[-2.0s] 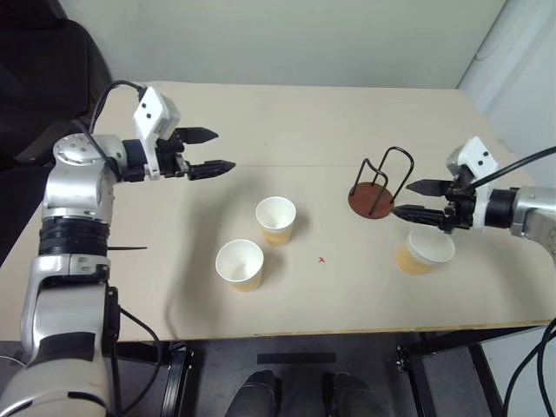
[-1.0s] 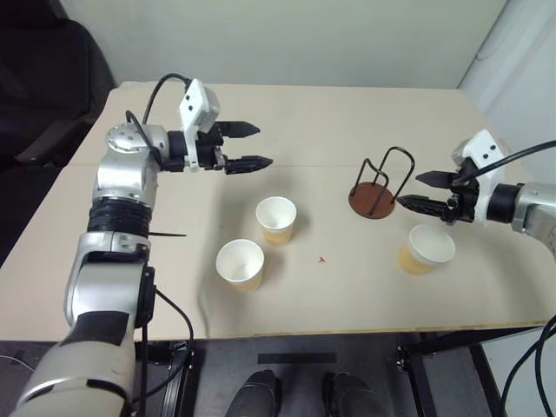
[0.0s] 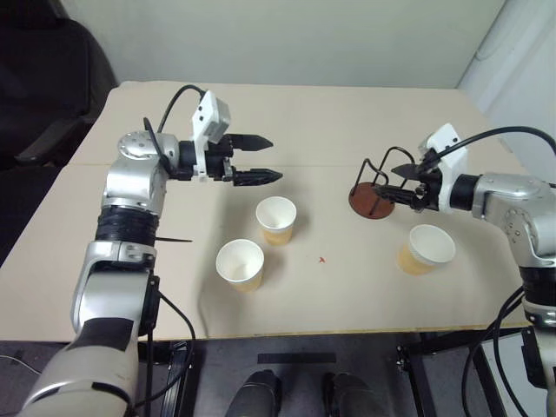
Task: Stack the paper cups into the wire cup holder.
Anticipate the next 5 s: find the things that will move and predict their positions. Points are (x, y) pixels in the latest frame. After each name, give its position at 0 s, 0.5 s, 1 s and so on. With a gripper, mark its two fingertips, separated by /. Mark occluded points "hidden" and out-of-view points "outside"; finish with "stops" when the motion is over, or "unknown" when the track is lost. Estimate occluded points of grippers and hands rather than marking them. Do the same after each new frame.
wire cup holder with wooden base: (379, 185) (379, 184) (379, 184) (367, 188) (346, 203) (336, 229) (330, 240) stops
left gripper: (274, 144)/(283, 175) (271, 143)/(281, 175) (269, 143)/(279, 175) (265, 147)/(275, 178) (265, 171)/(264, 204) (269, 186)/(264, 221) (266, 197)/(259, 233) (268, 200)/(261, 236) (270, 202)/(263, 238) stops
right gripper: (391, 170)/(372, 189) (387, 174)/(373, 188) (385, 180)/(377, 187) (373, 187)/(368, 192) (356, 205)/(353, 211) (347, 231)/(345, 238) (344, 239)/(341, 249) (360, 228)/(354, 253) (381, 217)/(370, 254) (422, 234)/(412, 271) (414, 245)/(404, 277)

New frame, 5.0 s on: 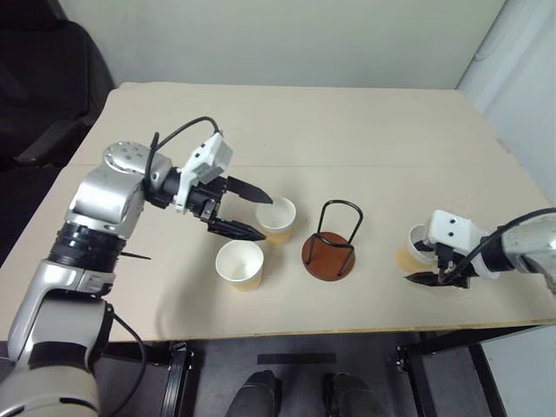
white and tan paper cup: (425, 249) (420, 244) (410, 176) (375, 181) (351, 212) (333, 239) stops
left gripper: (274, 202)/(267, 237) (271, 202)/(265, 237) (271, 202)/(265, 236) (272, 201)/(265, 236) (273, 201)/(266, 235) (273, 200)/(266, 235) (269, 193)/(263, 229) (266, 186)/(258, 223) (270, 190)/(259, 226) (277, 202)/(263, 236) (274, 219)/(265, 241)
right gripper: (414, 245)/(404, 277) (417, 244)/(408, 258) (411, 182)/(399, 195) (378, 189)/(367, 204) (355, 211)/(348, 228) (338, 201)/(339, 233) (344, 169)/(339, 198) (348, 169)/(342, 197) (355, 164)/(347, 192) (360, 165)/(350, 192) (368, 181)/(360, 209)

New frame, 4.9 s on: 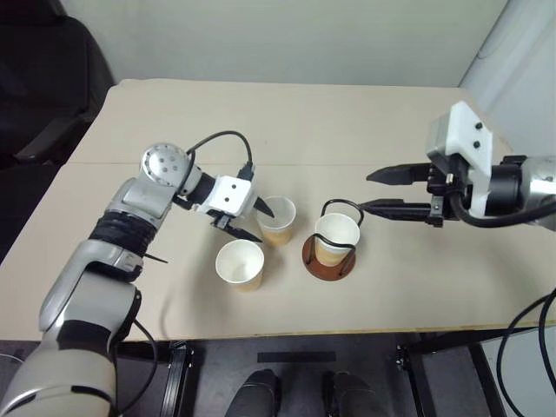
white and tan paper cup: (276, 220) (270, 218) (280, 172) (310, 143) (330, 161) (340, 182) (344, 195) (342, 204) (342, 220) (343, 234) (343, 234)
left gripper: (275, 217)/(263, 242) (269, 227)/(271, 235) (278, 178)/(283, 189) (303, 140)/(312, 158) (322, 155)/(330, 175) (334, 178)/(339, 198) (338, 193)/(342, 211) (337, 204)/(339, 221) (348, 202)/(338, 226) (353, 187)/(332, 222) (292, 188)/(274, 221)
right gripper: (366, 178)/(357, 206) (377, 195)/(371, 222) (382, 205)/(376, 232) (383, 219)/(378, 245) (387, 225)/(381, 251) (389, 225)/(383, 251) (389, 225)/(383, 251) (388, 226)/(382, 252) (390, 225)/(383, 252) (392, 222)/(384, 248) (389, 219)/(381, 244)

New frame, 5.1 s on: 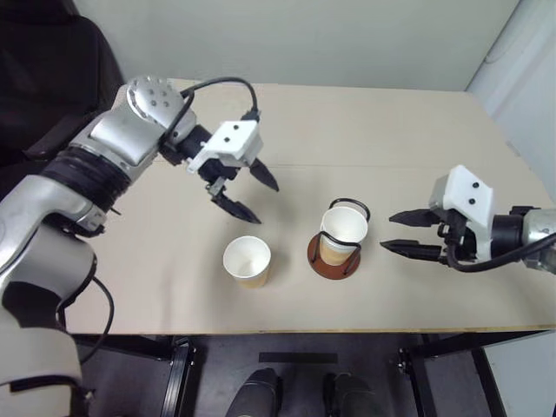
white and tan paper cup: (247, 262) (247, 262) (247, 262) (244, 264) (248, 261) (274, 225) (298, 187) (328, 173) (339, 188) (347, 202) (341, 206)
left gripper: (279, 191)/(261, 223) (265, 214)/(247, 243) (269, 221)/(249, 249) (261, 242)/(258, 247) (263, 238)/(261, 242) (285, 199)/(282, 204) (307, 158)/(306, 164) (337, 138)/(335, 144) (348, 153)/(347, 159) (358, 170)/(356, 175) (350, 174)/(347, 180)
right gripper: (388, 219)/(380, 243) (383, 225)/(374, 248) (381, 225)/(371, 248) (379, 212)/(370, 238) (378, 210)/(373, 240) (388, 212)/(381, 244) (393, 221)/(385, 267) (407, 202)/(395, 253) (453, 170)/(434, 225) (461, 172)/(440, 228) (465, 166)/(443, 224)

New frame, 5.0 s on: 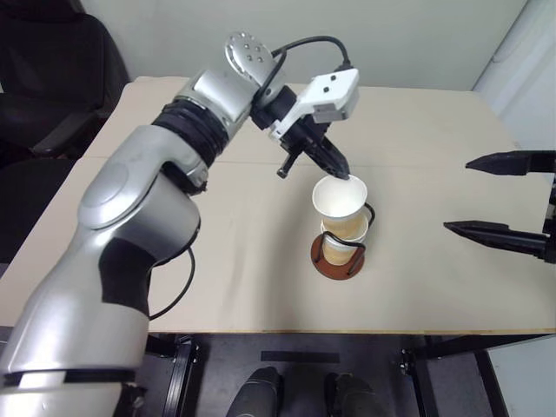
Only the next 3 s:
white and tan paper cup: (341, 206) (341, 208) (341, 207) (341, 208) (347, 225) (342, 223) (339, 223)
left gripper: (350, 174)/(347, 180) (351, 177)/(348, 183) (349, 175)/(347, 182) (349, 178)/(347, 184) (363, 162)/(347, 200) (268, 114)/(271, 147) (177, 111)/(202, 132)
right gripper: (465, 166)/(443, 224) (462, 166)/(441, 223) (460, 166)/(440, 224) (461, 164)/(440, 221) (460, 164)/(439, 222) (441, 152)/(419, 201) (435, 141)/(407, 177)

